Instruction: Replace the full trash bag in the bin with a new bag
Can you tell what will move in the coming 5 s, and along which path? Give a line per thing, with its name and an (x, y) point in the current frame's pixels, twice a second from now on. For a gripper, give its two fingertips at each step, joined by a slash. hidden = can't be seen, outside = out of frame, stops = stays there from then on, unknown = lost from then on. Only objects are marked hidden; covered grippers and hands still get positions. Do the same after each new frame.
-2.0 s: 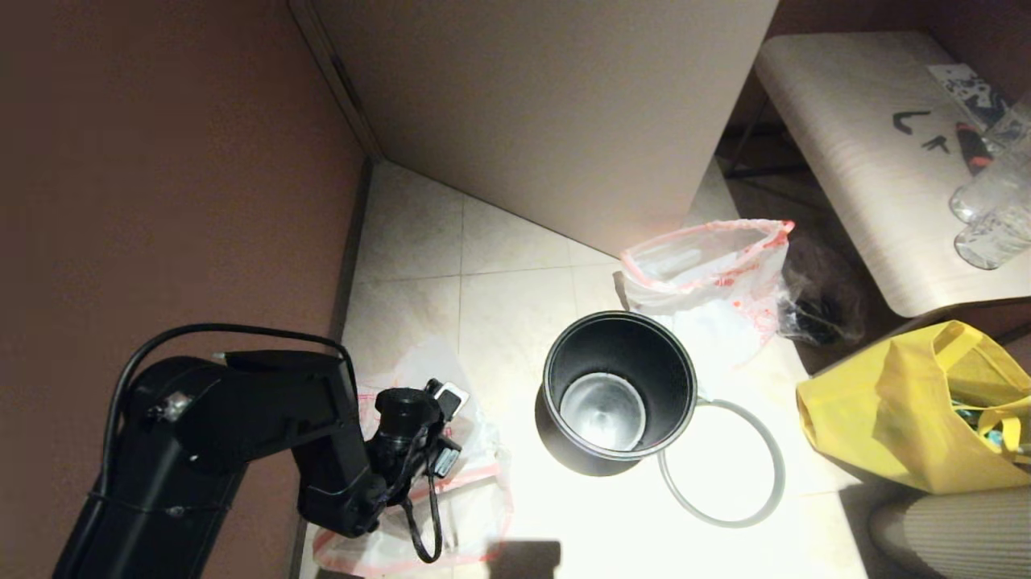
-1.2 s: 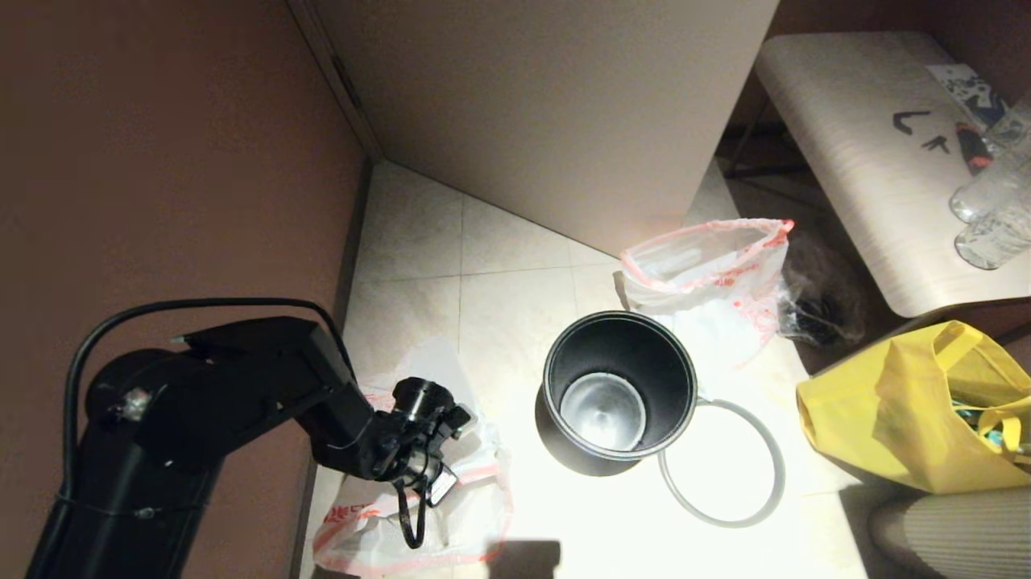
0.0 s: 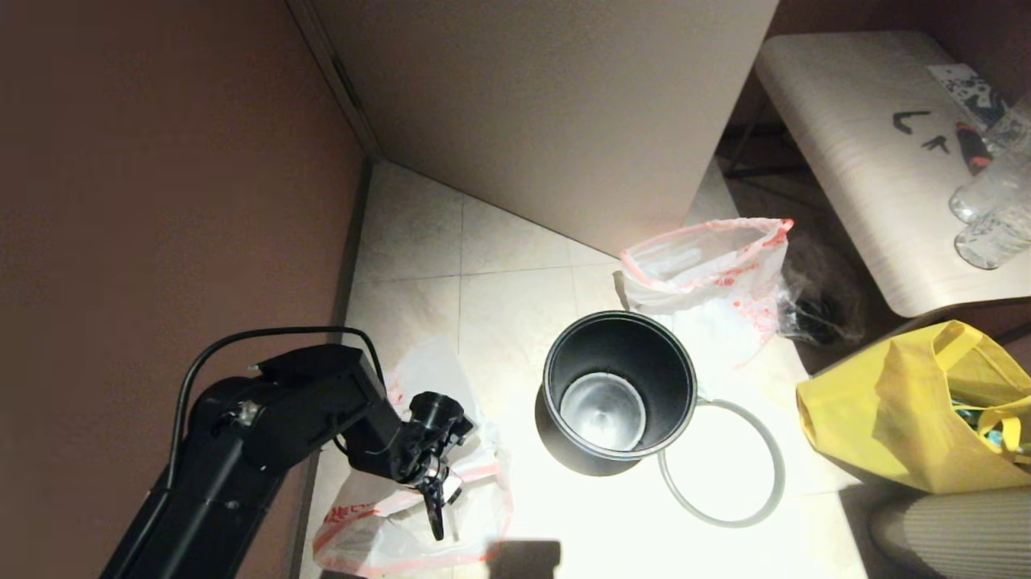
white plastic bag with red print: (416, 474) (416, 476) (423, 484) (457, 489) (502, 487) (574, 475) (691, 447) (766, 427) (727, 462) (724, 456) (752, 445)
robot's left gripper: (422, 462)/(455, 494) (437, 480)/(438, 481) (432, 479)/(433, 480) (429, 452)/(430, 453) (435, 443)/(437, 444) (505, 425)/(506, 426) (607, 348)/(609, 349) (674, 362)/(676, 363) (661, 429)/(663, 430) (676, 409)/(677, 409) (732, 396)/(733, 397)

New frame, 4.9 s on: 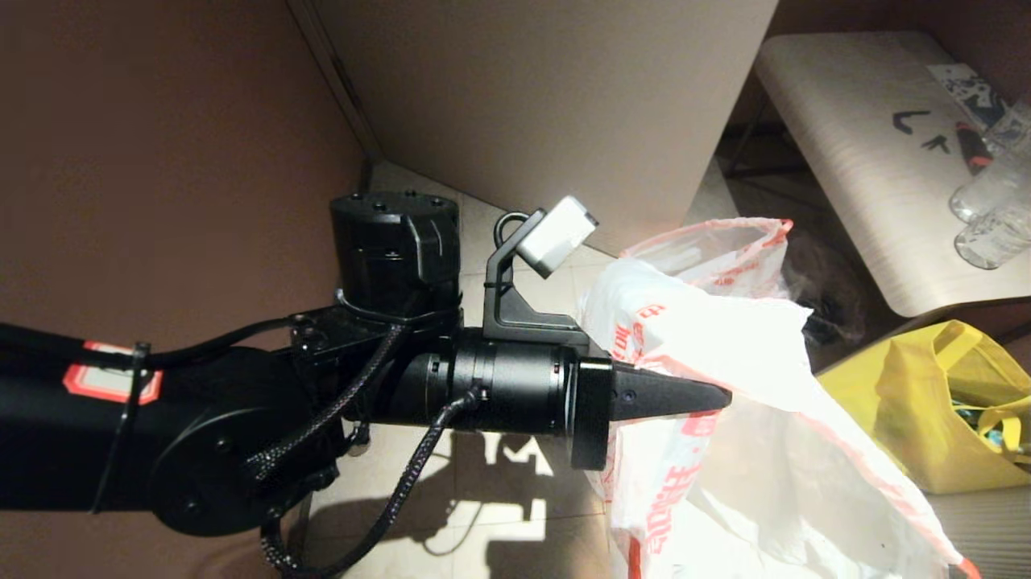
white plastic bag with red print: (749, 445) (770, 439) (744, 449) (662, 458) (617, 450) (595, 452) (589, 452) (584, 455) (573, 464) (561, 472) (557, 471)
robot's left gripper: (729, 396)/(730, 397) (762, 390)/(764, 391) (721, 408)/(722, 409) (597, 390)/(597, 391) (542, 427)/(543, 427) (523, 405)/(523, 406) (517, 418)/(517, 418) (513, 412)/(513, 412) (505, 408)/(506, 408) (503, 389)/(503, 389) (517, 353)/(517, 353)
robot's right gripper: outside outside outside outside outside outside (817, 315)/(818, 315) (661, 342)/(662, 342) (637, 393)/(638, 394) (617, 390)/(618, 391) (620, 379)/(621, 379)

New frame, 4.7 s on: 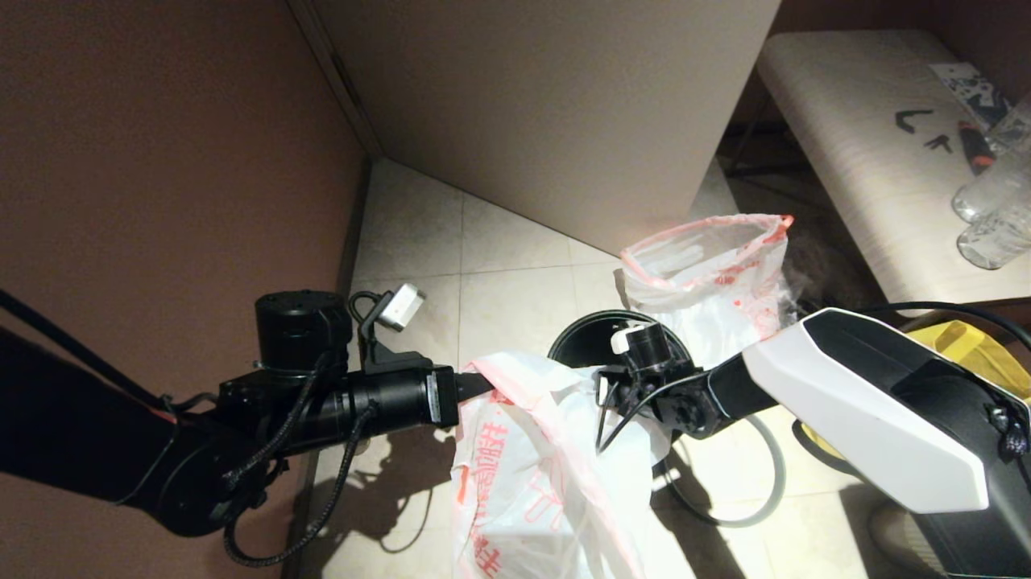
white plastic bag with red print: (556, 476) (558, 467) (560, 460) (557, 459) (554, 459) (553, 455) stops
robot's left gripper: (508, 376)/(508, 376) (519, 347)/(520, 347) (521, 337)/(546, 342) (402, 426)/(451, 440) (389, 475)/(444, 484) (400, 480)/(447, 499) (406, 485)/(452, 505) (400, 475)/(447, 495) (382, 455)/(435, 470) (389, 464)/(430, 476) (409, 475)/(410, 476)
robot's right gripper: (615, 382)/(616, 382) (623, 369)/(624, 369) (634, 366)/(635, 366) (630, 379)/(631, 379) (629, 382)/(630, 382) (623, 389)/(632, 387) (621, 359)/(660, 357) (625, 376)/(683, 372) (555, 425)/(629, 404) (504, 485)/(569, 454) (517, 504)/(518, 503)

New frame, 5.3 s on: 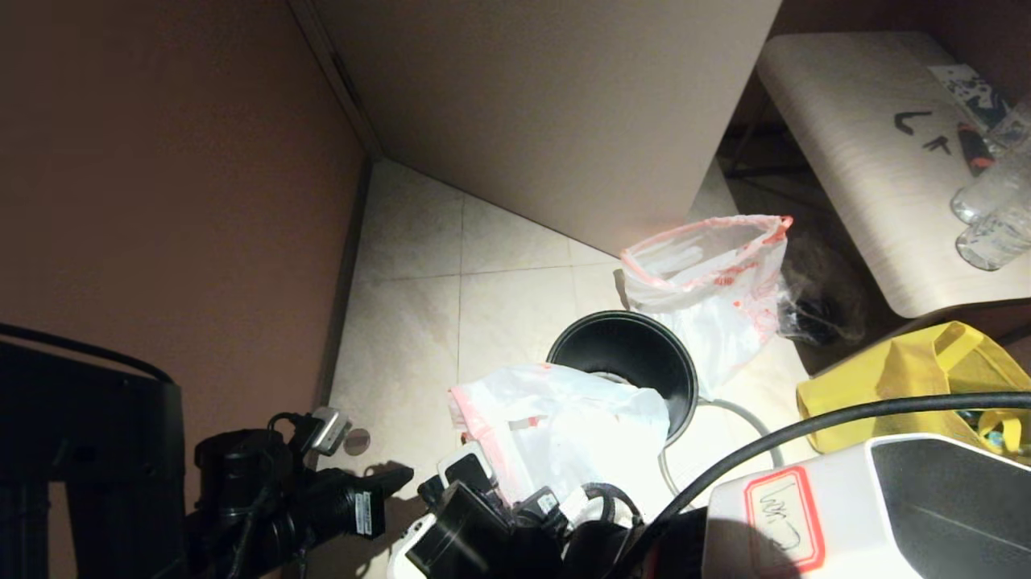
white plastic bag with red print: (554, 450) (554, 450) (555, 448) (555, 440) (555, 424) (569, 396) (569, 403) (569, 402) (569, 402) (573, 394) (578, 382)
robot's left gripper: (409, 476)/(410, 476) (409, 476)/(410, 477) (408, 476)/(409, 477) (422, 483)/(423, 484) (446, 507)/(447, 508) (475, 414)/(476, 414) (469, 396)/(480, 388) (448, 480)/(496, 446) (447, 469)/(499, 421) (453, 474)/(507, 424) (484, 454)/(516, 429)
robot's right gripper: (494, 516)/(515, 502) (485, 518)/(535, 481) (518, 477)/(550, 456) (589, 410)/(591, 409) (648, 334)/(649, 333) (681, 301)/(682, 301) (674, 313)/(676, 313) (672, 308)/(673, 308) (670, 312)/(671, 312) (670, 312)/(671, 311) (673, 304)/(675, 304)

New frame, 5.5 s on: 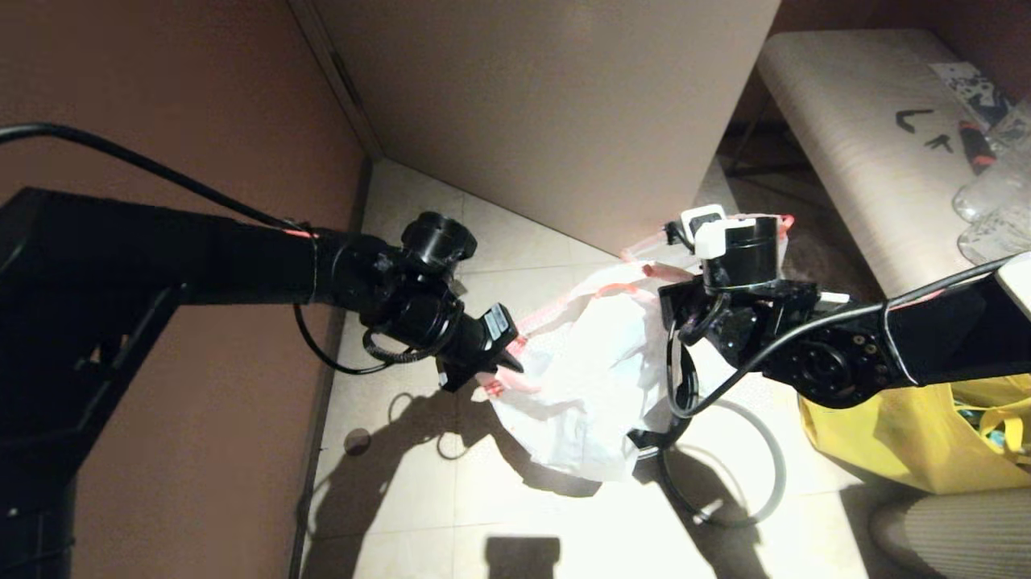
white plastic bag with red print: (583, 372) (615, 351) (639, 344) (643, 338) (634, 378) (621, 405) (602, 420) (572, 413) (534, 402) (544, 402) (564, 376)
black round trash bin: (617, 392) (617, 392) (617, 392) (617, 392) (617, 392) (617, 392) (617, 391) (578, 379) (558, 374) stops
robot's left gripper: (519, 372)/(520, 371) (539, 355)/(540, 355) (549, 351)/(550, 351) (539, 319)/(540, 319) (547, 392)/(548, 393) (532, 436)/(533, 437) (529, 447)/(530, 448) (513, 442)/(514, 443) (459, 433)/(460, 433) (483, 417)/(484, 418) (484, 360)/(485, 361)
robot's right gripper: (692, 282)/(694, 282) (740, 275)/(741, 275) (786, 286)/(788, 286) (787, 321)/(788, 321) (767, 376)/(768, 376) (750, 418)/(751, 418) (707, 414)/(708, 414) (653, 396)/(654, 396) (635, 397)/(636, 397) (646, 398)/(647, 398) (657, 358)/(659, 358)

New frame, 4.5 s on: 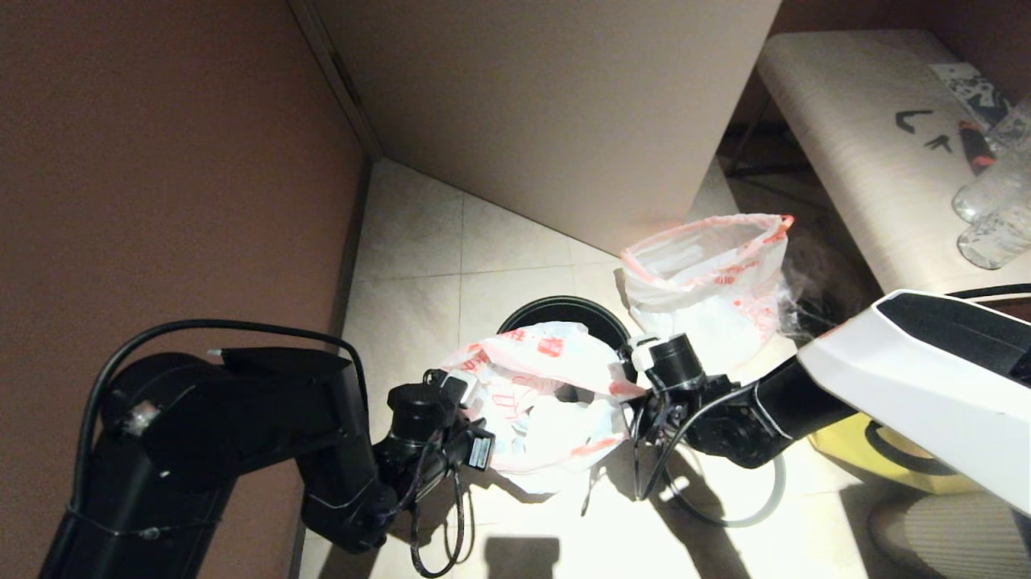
white plastic bag with red print: (543, 404) (562, 378) (582, 351) (582, 350) (569, 364) (557, 379) (552, 375) (548, 380) (545, 385) (541, 389) (541, 381)
robot's left gripper: (483, 420)/(483, 420) (484, 364)/(485, 364) (513, 337)/(514, 337) (509, 368)/(510, 369) (488, 394)/(489, 395) (482, 412)/(483, 413) (473, 407)/(474, 407) (470, 411)/(471, 411) (471, 422)/(472, 423) (467, 431)/(467, 431) (470, 408)/(471, 409)
robot's right gripper: (645, 401)/(646, 401) (657, 360)/(659, 360) (678, 319)/(679, 319) (670, 336)/(671, 336) (669, 371)/(670, 370) (665, 390)/(666, 389) (662, 378)/(663, 377) (658, 391)/(659, 390) (665, 398)/(666, 398) (661, 408)/(662, 408) (646, 371)/(647, 370)

